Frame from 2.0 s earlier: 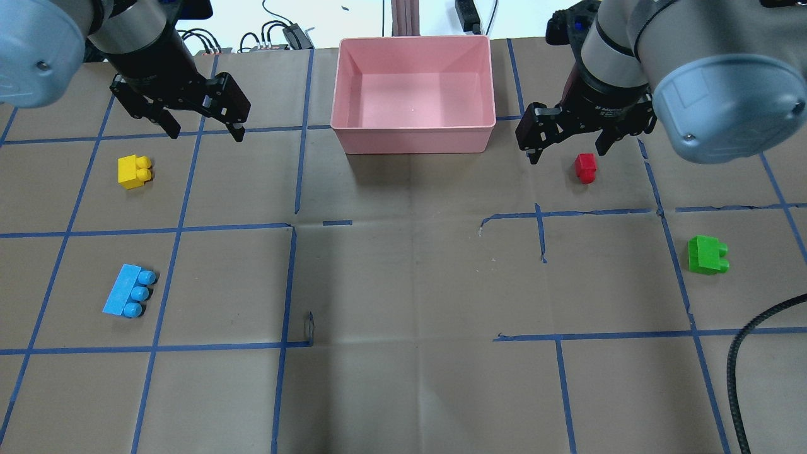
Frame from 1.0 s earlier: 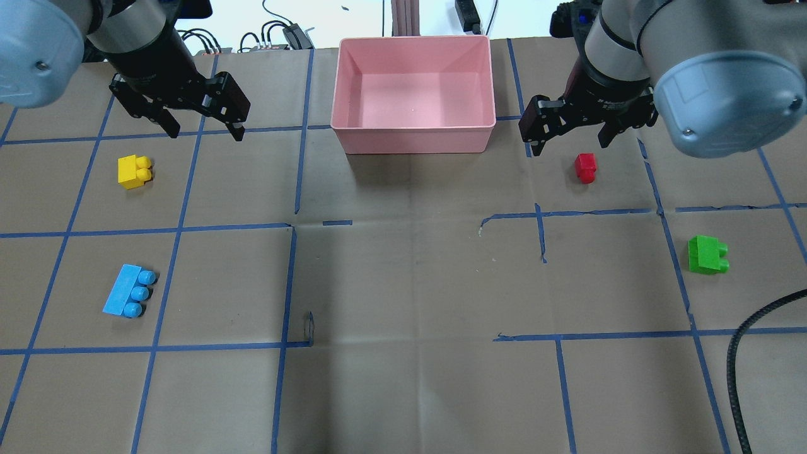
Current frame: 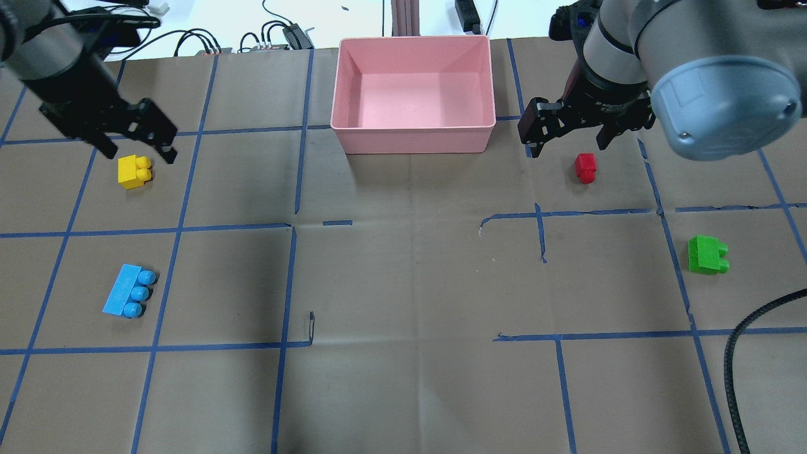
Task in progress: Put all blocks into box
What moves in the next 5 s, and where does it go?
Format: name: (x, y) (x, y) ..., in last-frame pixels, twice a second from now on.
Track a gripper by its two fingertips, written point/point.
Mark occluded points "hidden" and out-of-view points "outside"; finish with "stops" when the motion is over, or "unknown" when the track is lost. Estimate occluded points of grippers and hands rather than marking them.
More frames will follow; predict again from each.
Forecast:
blue block: (130, 290) (130, 290) (130, 290) (130, 290) (130, 290) (130, 290) (130, 290) (130, 292) (130, 294) (122, 293) (93, 260)
robot's left gripper: (89, 171)/(140, 176) (29, 208)/(73, 219) (42, 233)/(82, 245) (85, 253)/(123, 264) (105, 257)/(142, 266) (119, 264)/(155, 273) (126, 274)/(161, 283) (132, 280)/(162, 288) (131, 282)/(159, 289) (127, 282)/(150, 289) (95, 246)/(120, 254)
robot's right gripper: (535, 152)/(596, 146) (541, 153)/(602, 146) (597, 143)/(656, 127) (711, 138)/(771, 120) (766, 202)/outside (729, 244)/(784, 244) (705, 250)/(756, 254) (696, 239)/(745, 244) (689, 240)/(736, 244) (687, 248)/(734, 252) (691, 256)/(737, 260)

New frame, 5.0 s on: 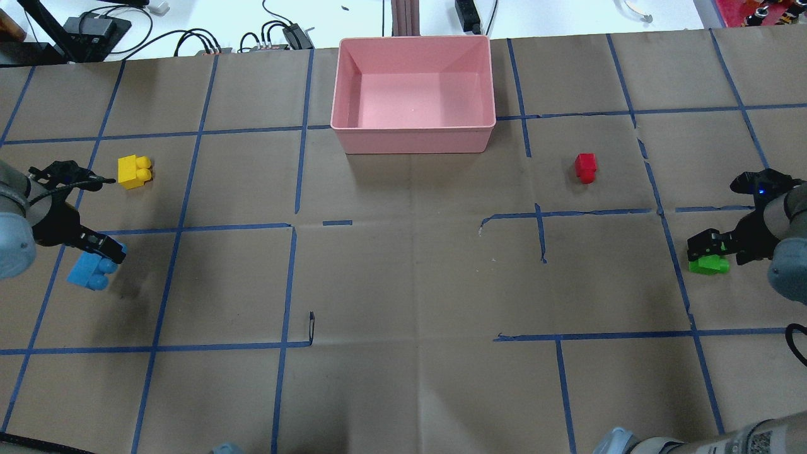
blue block: (96, 265) (65, 217) (150, 120) (270, 56) (333, 69) (378, 99) (375, 108) stops
green block: (709, 255) (712, 256) (723, 240) (764, 146) (728, 97) (685, 59) (598, 59) (510, 59) (448, 52) (414, 99) (409, 112)
robot's left gripper: (99, 252)/(124, 260) (73, 180)/(100, 187) (147, 108)/(177, 109) (256, 48)/(286, 44) (346, 69)/(374, 64) (365, 77)/(397, 70) (346, 54)/(389, 42) (255, 36)/(302, 26) (132, 67)/(179, 58) (80, 101)/(126, 92) (86, 132)/(128, 122)
robot's right gripper: (691, 256)/(737, 260) (696, 257)/(727, 260) (707, 242)/(739, 244) (747, 157)/(781, 154) (718, 79)/(752, 67) (672, 69)/(703, 55) (612, 60)/(640, 47) (487, 67)/(514, 57) (412, 59)/(436, 49) (395, 61)/(431, 45) (472, 53)/(512, 39)

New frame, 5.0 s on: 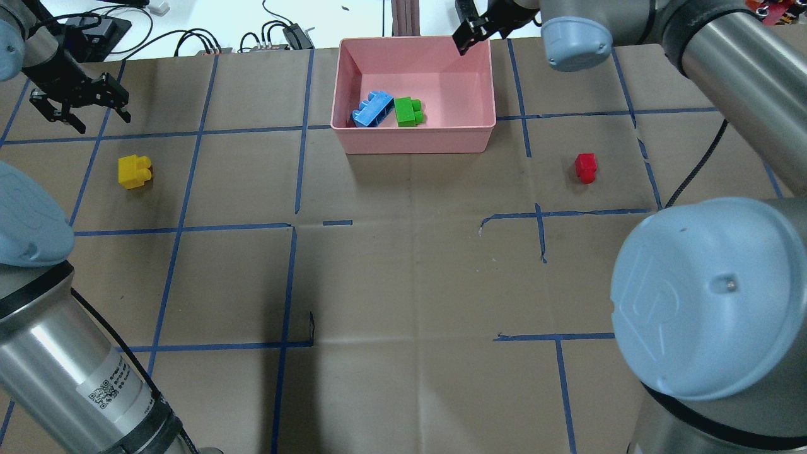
yellow block: (135, 172) (135, 172) (135, 172) (132, 172) (123, 165) (112, 153) (164, 79) (280, 42) (333, 49) (387, 96) (390, 96)
red block: (585, 168) (585, 168) (585, 168) (585, 168) (587, 169) (590, 170) (603, 129) (596, 62) (579, 51) (566, 58) (539, 58)
robot's left gripper: (84, 130)/(126, 120) (105, 152)/(144, 142) (115, 175)/(154, 165) (116, 177)/(151, 169) (120, 177)/(145, 171) (100, 151)/(128, 145) (148, 83)/(179, 82) (265, 38)/(295, 36) (340, 63)/(368, 58) (356, 65)/(396, 55) (301, 54)/(345, 42)
robot's right gripper: (460, 52)/(499, 38) (557, 93)/(601, 83) (577, 146)/(622, 143) (574, 161)/(617, 161) (571, 171)/(612, 171) (578, 174)/(600, 175) (590, 138)/(607, 138) (593, 69)/(610, 63) (565, 64)/(581, 57) (561, 69)/(577, 61) (526, 70)/(542, 64)

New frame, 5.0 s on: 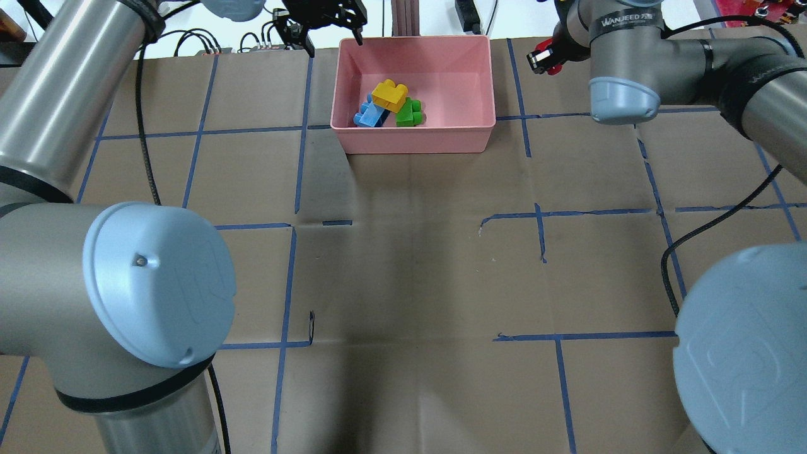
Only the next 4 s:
red block: (549, 58) (448, 60) (419, 50) hidden (473, 88) stops
robot's left gripper: (310, 54)/(354, 43) (217, 67)/(267, 62) (180, 117)/(236, 113) (186, 136)/(246, 132) (186, 141)/(246, 138) stops
robot's right gripper: (535, 70)/(551, 63) (437, 66)/(453, 64) (398, 51)/(422, 47) (392, 51)/(434, 44) (424, 50)/(468, 44) (523, 67)/(581, 62) (543, 135)/(609, 128) (548, 176)/(613, 166) (547, 175)/(612, 166)

